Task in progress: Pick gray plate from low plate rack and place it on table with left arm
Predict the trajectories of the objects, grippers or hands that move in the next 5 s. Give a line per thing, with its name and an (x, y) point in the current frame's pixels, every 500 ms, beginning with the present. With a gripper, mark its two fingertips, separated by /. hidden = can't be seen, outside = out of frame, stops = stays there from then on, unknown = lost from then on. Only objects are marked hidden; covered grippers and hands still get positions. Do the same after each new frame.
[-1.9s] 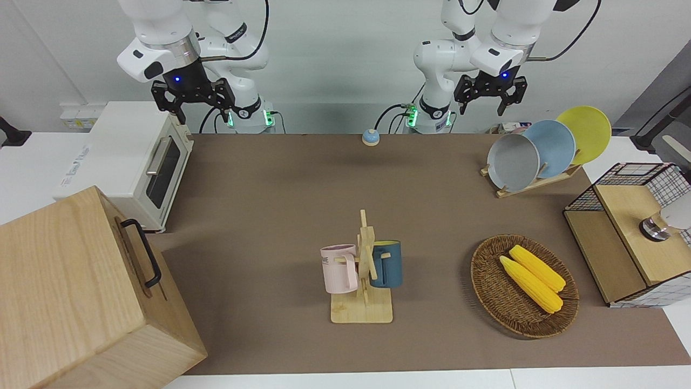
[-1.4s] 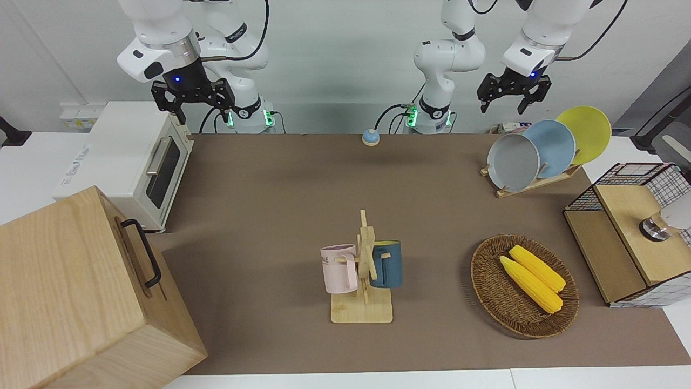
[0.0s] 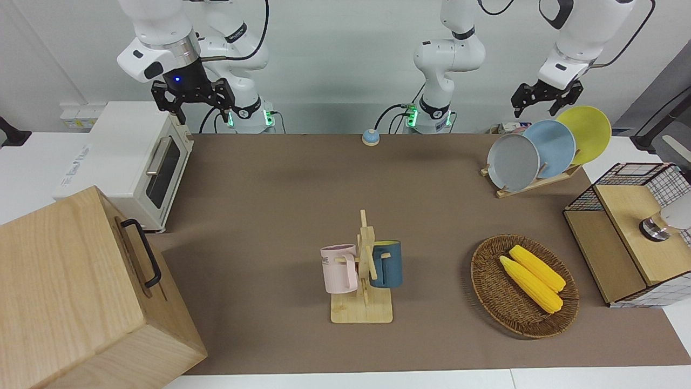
gray plate: (514, 162) (514, 162) (514, 162) (514, 162) (513, 162) (512, 162) (513, 162) (514, 161) (517, 150) (521, 132) (513, 130)
robot's left gripper: (515, 130)/(546, 128) (513, 145)/(542, 142) (512, 150)/(541, 147) (511, 157)/(539, 154) (512, 161)/(536, 159) (520, 162)/(526, 161) (522, 162)/(524, 162) (523, 160)/(526, 160) (532, 144)/(535, 144) (529, 131)/(532, 130) (508, 127)/(511, 127)

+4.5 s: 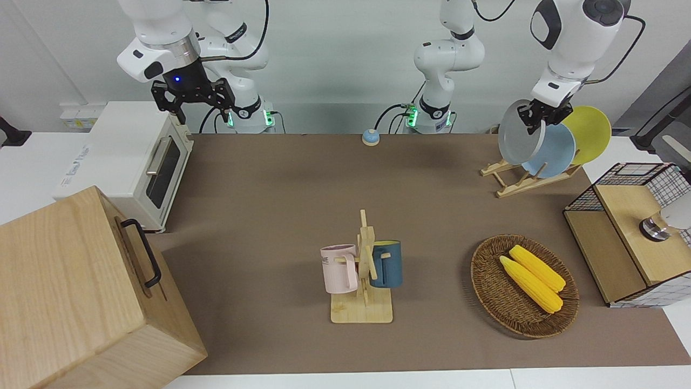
gray plate: (521, 132) (515, 130) (480, 123) (465, 127) (453, 140) (445, 156) (442, 164) (440, 168) (439, 172) (439, 177) (435, 184)
robot's left gripper: (530, 131)/(533, 131) (510, 127)/(512, 127) (493, 124)/(495, 125) (474, 128)/(477, 128) (464, 140)/(467, 140) (456, 157)/(459, 157) (451, 167)/(453, 168) (447, 173)/(450, 173) (446, 173)/(451, 174) (440, 172)/(464, 175) (451, 174)/(477, 178)

